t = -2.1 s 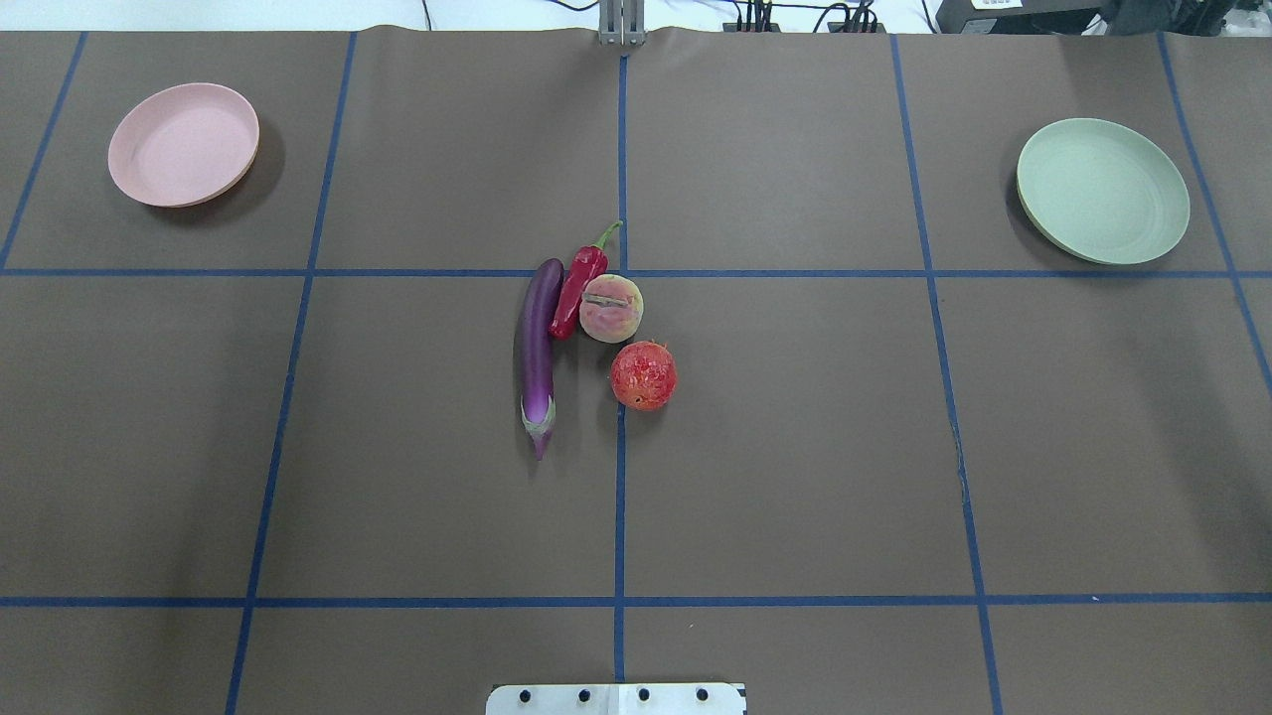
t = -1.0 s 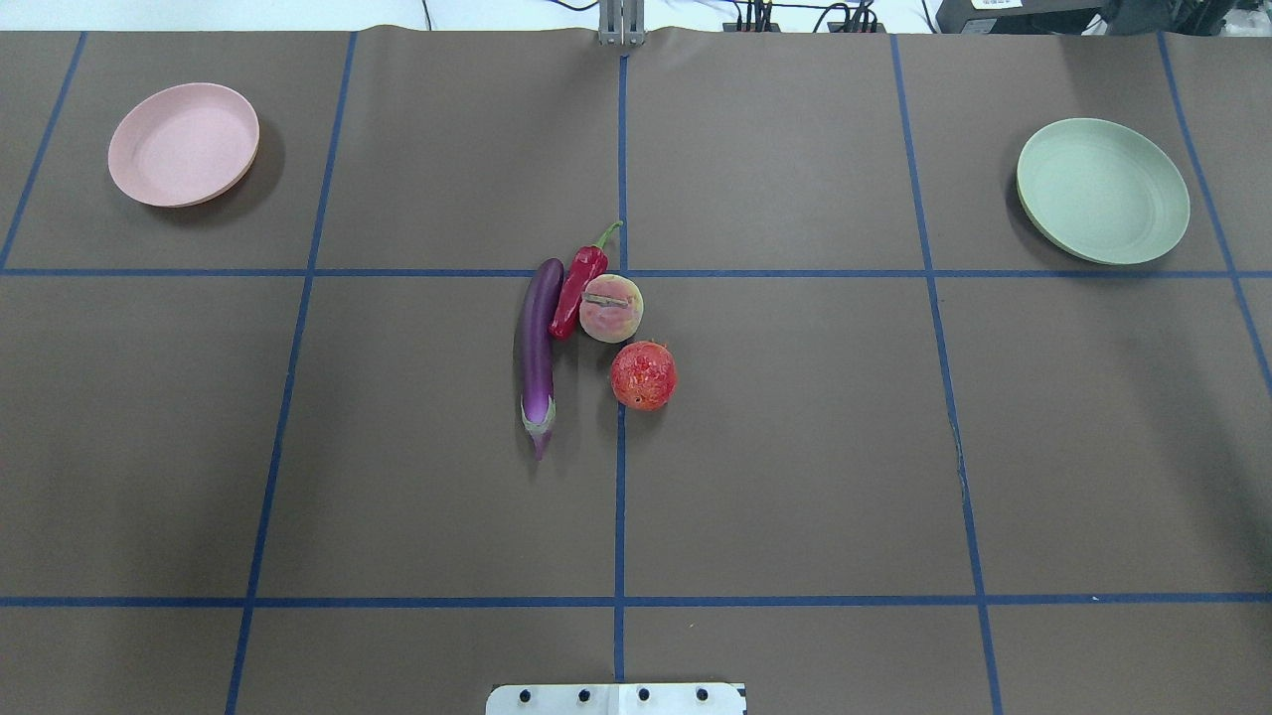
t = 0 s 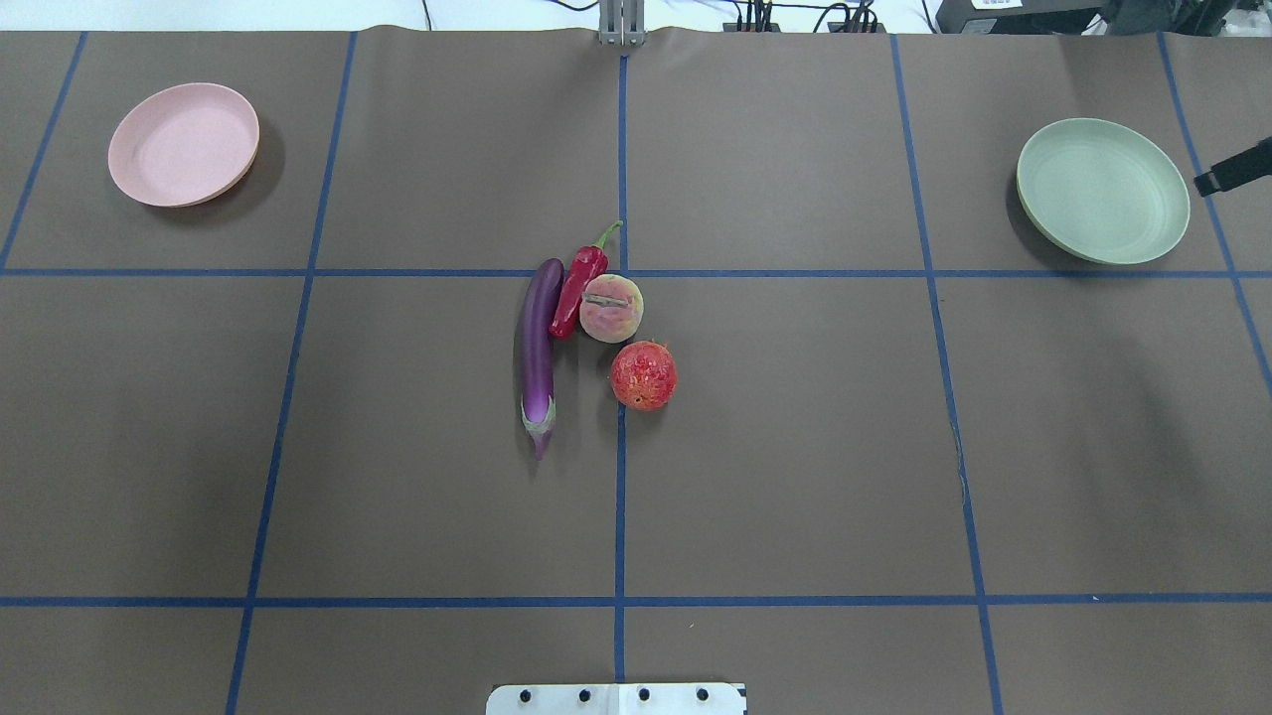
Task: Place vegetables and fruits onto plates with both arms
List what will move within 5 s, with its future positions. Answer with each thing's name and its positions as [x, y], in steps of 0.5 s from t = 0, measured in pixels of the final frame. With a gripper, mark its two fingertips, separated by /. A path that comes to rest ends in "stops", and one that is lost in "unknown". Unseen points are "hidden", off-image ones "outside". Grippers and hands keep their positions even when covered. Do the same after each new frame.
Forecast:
red pomegranate: [644, 375] [644, 375] [644, 375] [644, 375] [645, 376] [648, 377] [662, 363] [809, 253] [1007, 181] [1082, 177] [1085, 195]
robot's right gripper: [1195, 189]/[1265, 159] [944, 213]/[998, 172] [729, 291]/[791, 255] [614, 351]/[684, 324] [600, 375]/[668, 348] [620, 382]/[685, 353] [635, 361]/[693, 340] [784, 240]/[841, 218] [984, 184]/[1031, 160] [1089, 179]/[1139, 156] [1052, 151]/[1115, 137]

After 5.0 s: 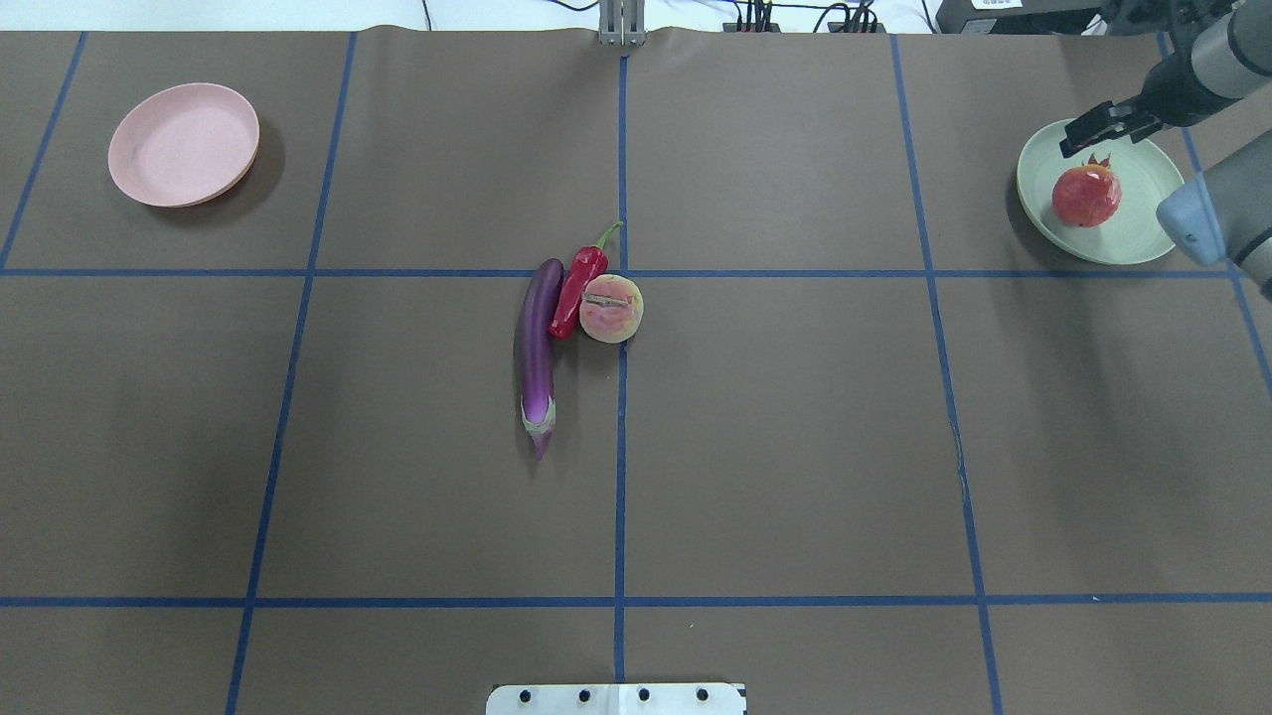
red pomegranate: [1085, 195] hidden [1103, 175] stops
pink-yellow peach: [610, 308] [610, 308] [610, 308] [610, 308] [610, 308] [610, 308] [610, 308] [713, 253] [827, 191] [944, 148] [1059, 172]
robot's right gripper: [1060, 154]/[1123, 139] [887, 152]/[952, 149] [676, 210]/[750, 210] [590, 269]/[664, 269] [577, 292]/[650, 290] [573, 304]/[645, 301] [577, 309]/[644, 304] [595, 270]/[651, 265] [716, 183]/[771, 169] [935, 146]/[983, 122] [1040, 180]/[1084, 153]

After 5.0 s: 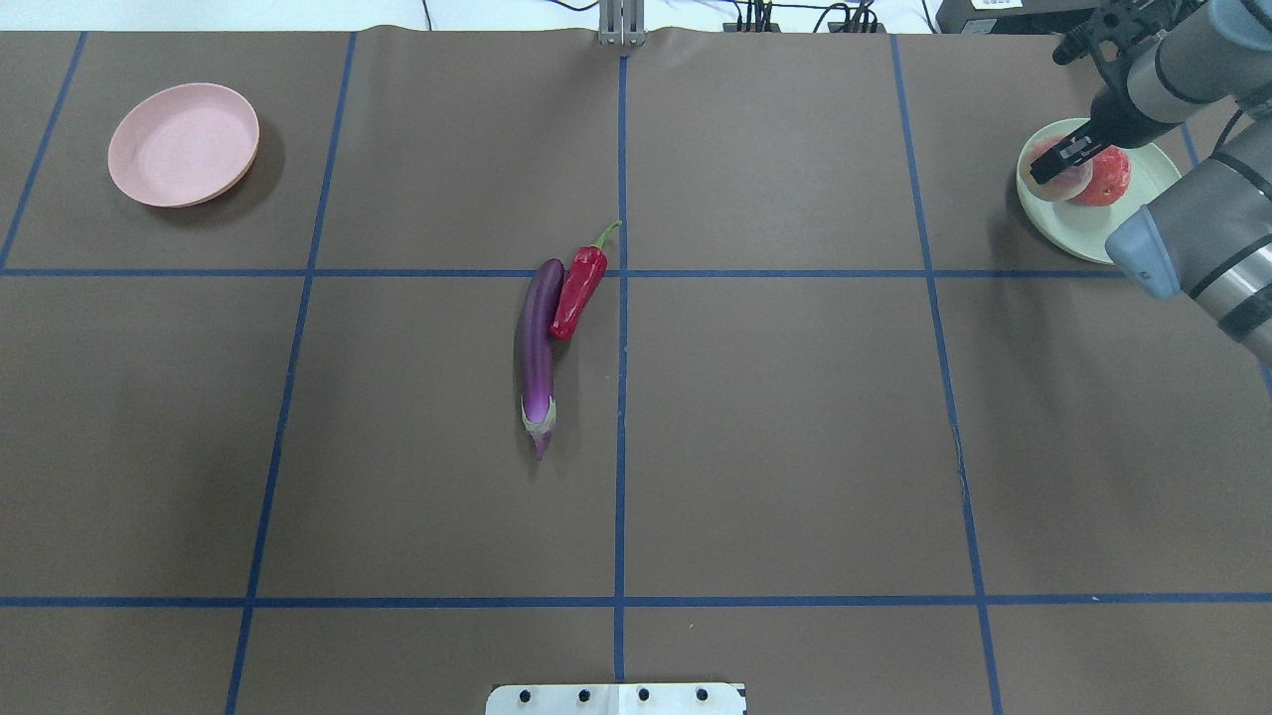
red pomegranate: [1097, 175] [1121, 171] [1139, 163] stops
pink-yellow peach: [1057, 169] [1074, 201] stops
robot's left gripper: outside outside outside outside [8, 159]/[74, 175] [238, 207]/[307, 213] [411, 333]/[482, 334] [490, 381]/[564, 382] [521, 385]/[575, 386] [516, 387]/[569, 387] [522, 375]/[551, 375]
robot's right gripper: [1036, 177]/[1080, 150] [1067, 202]/[1114, 175] [1114, 175]/[1179, 157] [1268, 174]/outside outside outside stops

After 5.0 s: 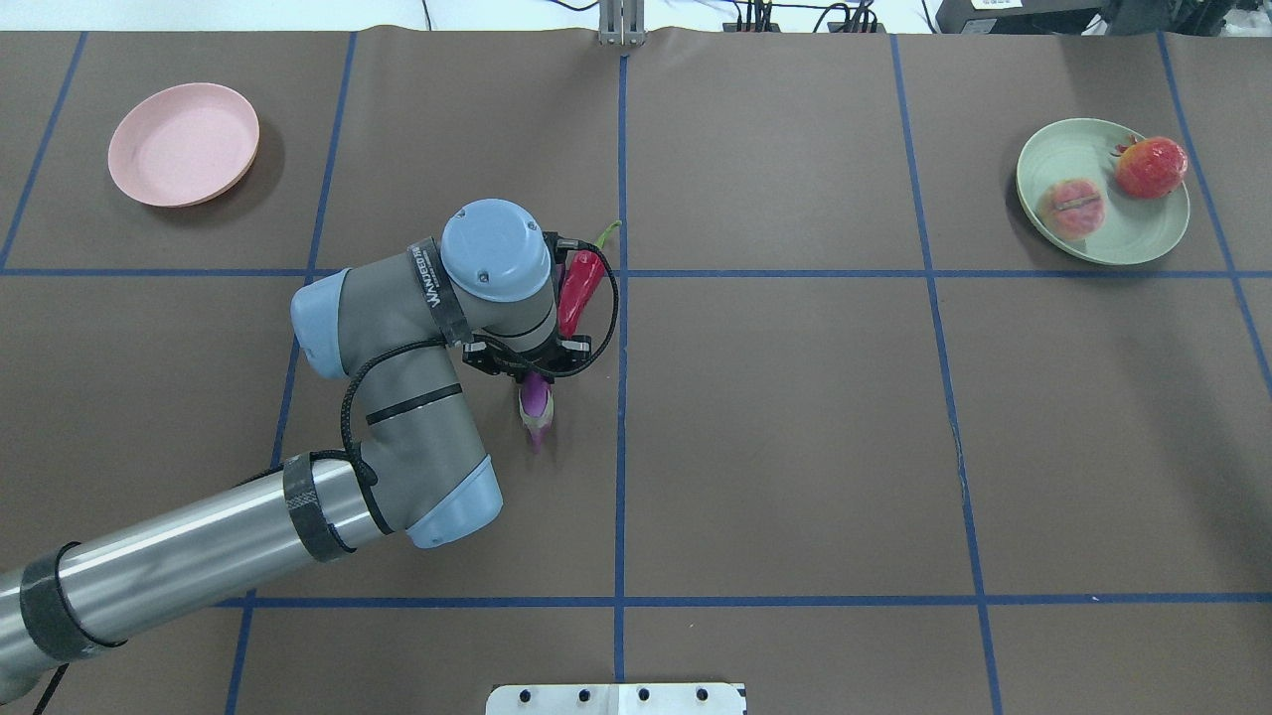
purple eggplant: [537, 348] [462, 254] [356, 198] [244, 149] [154, 112] [162, 126] stops
robot's left gripper: [523, 378]/[552, 378] [453, 292]/[482, 296] [279, 154]/[310, 161] [143, 90]/[167, 99] [128, 135]/[151, 144] [146, 134]/[208, 155] [226, 119]/[294, 129] [436, 215]/[506, 215] [536, 271]/[606, 272] [554, 283]/[617, 285] [567, 281]/[603, 283]

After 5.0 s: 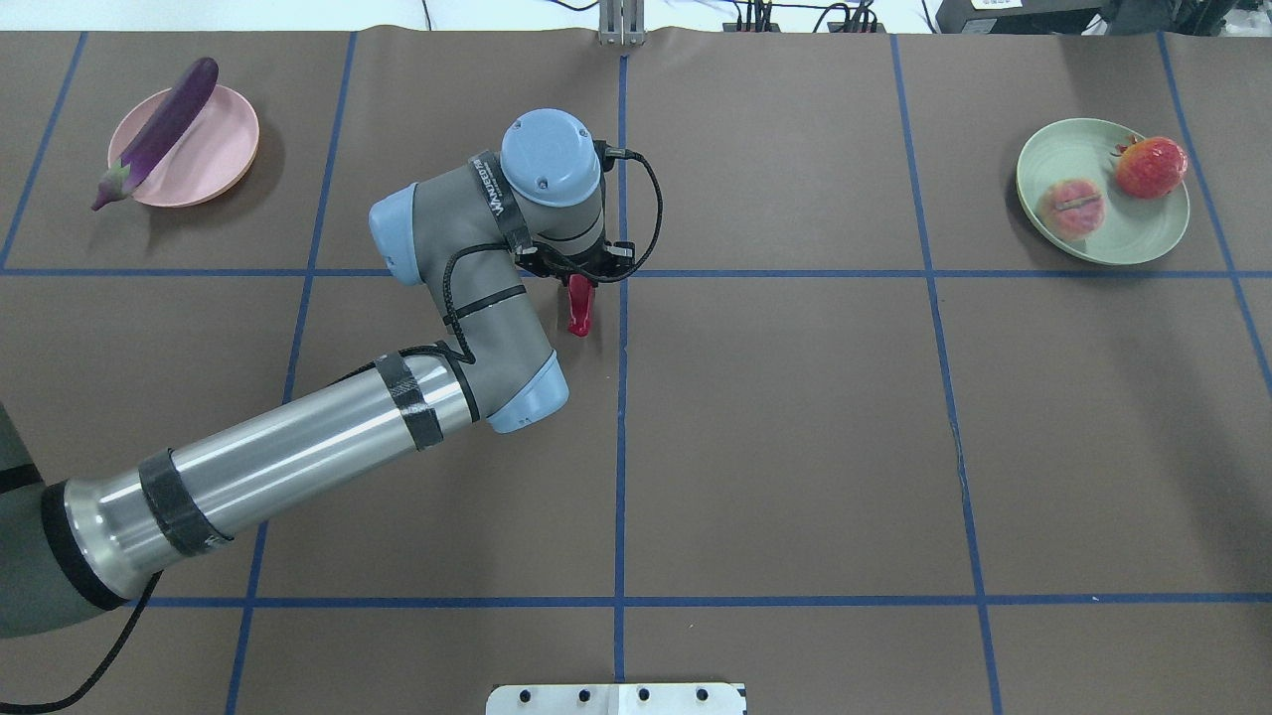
red chili pepper: [582, 280] [542, 212] [364, 137] [192, 158] [181, 171] stops
robot's left gripper: [564, 282]/[606, 284] [543, 229]/[568, 230] [348, 138]/[372, 143] [193, 155]/[216, 164] [158, 137]/[216, 156] [36, 79]/[105, 92] outside outside outside outside outside

